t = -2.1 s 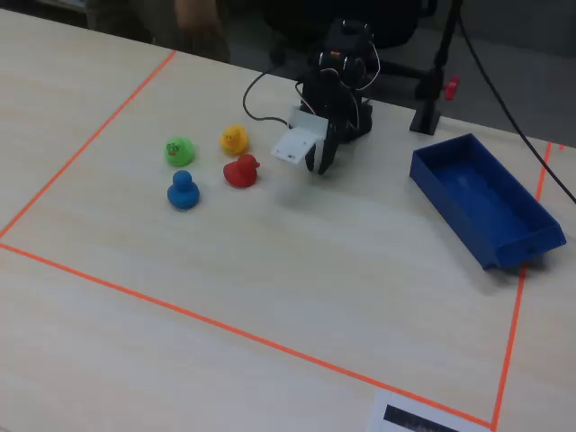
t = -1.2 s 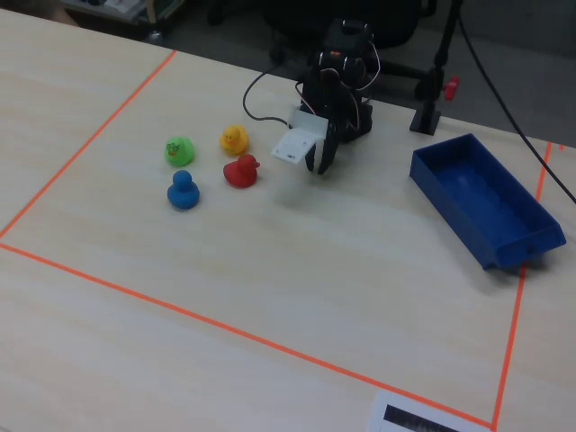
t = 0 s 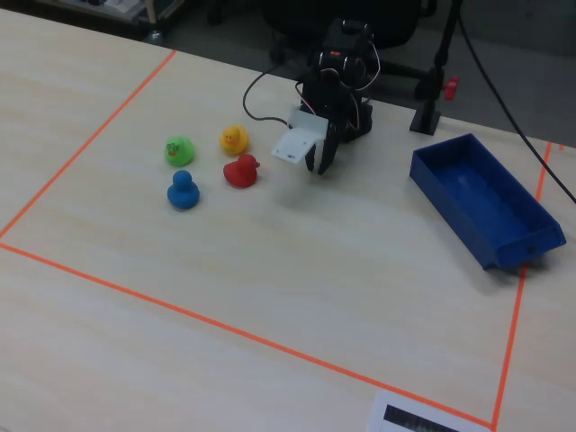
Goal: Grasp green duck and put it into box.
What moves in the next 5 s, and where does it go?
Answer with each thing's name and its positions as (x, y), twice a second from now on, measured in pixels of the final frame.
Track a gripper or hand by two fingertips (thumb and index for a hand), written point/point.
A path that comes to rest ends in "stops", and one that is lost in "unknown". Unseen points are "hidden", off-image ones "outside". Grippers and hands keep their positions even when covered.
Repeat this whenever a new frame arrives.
gripper: (313, 172)/(316, 173) (313, 172)/(316, 173) (313, 172)/(316, 173) (313, 172)/(316, 173) (313, 172)/(316, 173) (308, 172)/(317, 176) (225, 101)/(232, 118) (140, 39)/(129, 58) (153, 83)/(145, 106) (166, 98)/(162, 122) (165, 107)/(161, 131)

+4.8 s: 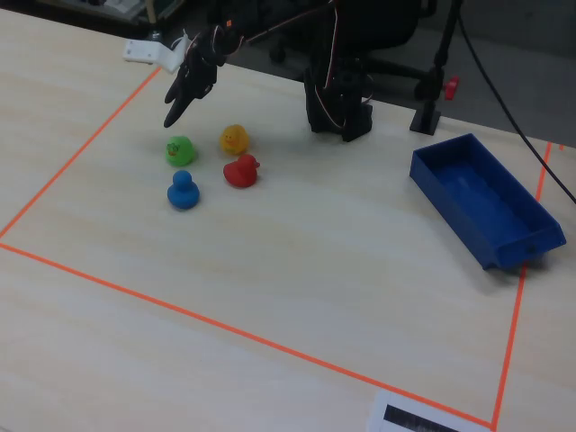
green duck: (180, 151) (180, 151) (181, 151) (182, 151) (181, 151) (184, 144) (278, 133) (365, 135) hidden hidden hidden
human hand on the left: outside outside outside outside outside outside outside (197, 10)/(192, 17) (176, 17)/(170, 28) (154, 27)/(147, 38) (128, 40)/(121, 48)
human hand on the right: outside outside outside outside outside outside outside outside outside (295, 8)/(302, 13) (279, 8)/(287, 13)
gripper: (166, 104)/(162, 128) (168, 119)/(165, 143) (169, 129)/(166, 152) (170, 134)/(168, 158) (176, 143)/(176, 165) (181, 145)/(181, 149) (215, 117)/(215, 119) (388, 139)/(393, 141) (465, 157)/(473, 158) (474, 173)/(496, 176) (439, 166)/(460, 165)

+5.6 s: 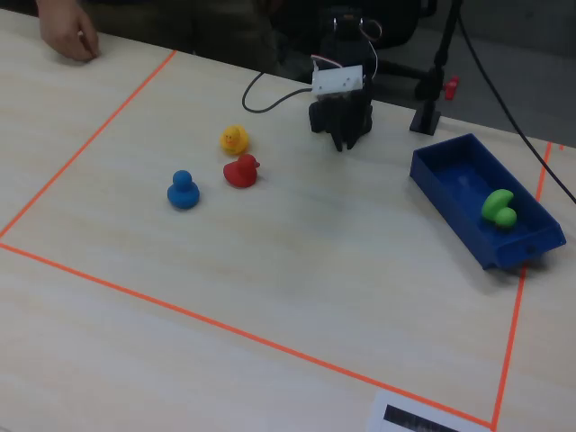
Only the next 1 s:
human hand on the right: (261, 7)/(269, 13) (257, 10)/(265, 16) (296, 3)/(301, 7)
gripper: (341, 154)/(341, 154) (320, 182)/(320, 182) (323, 173)/(323, 173)

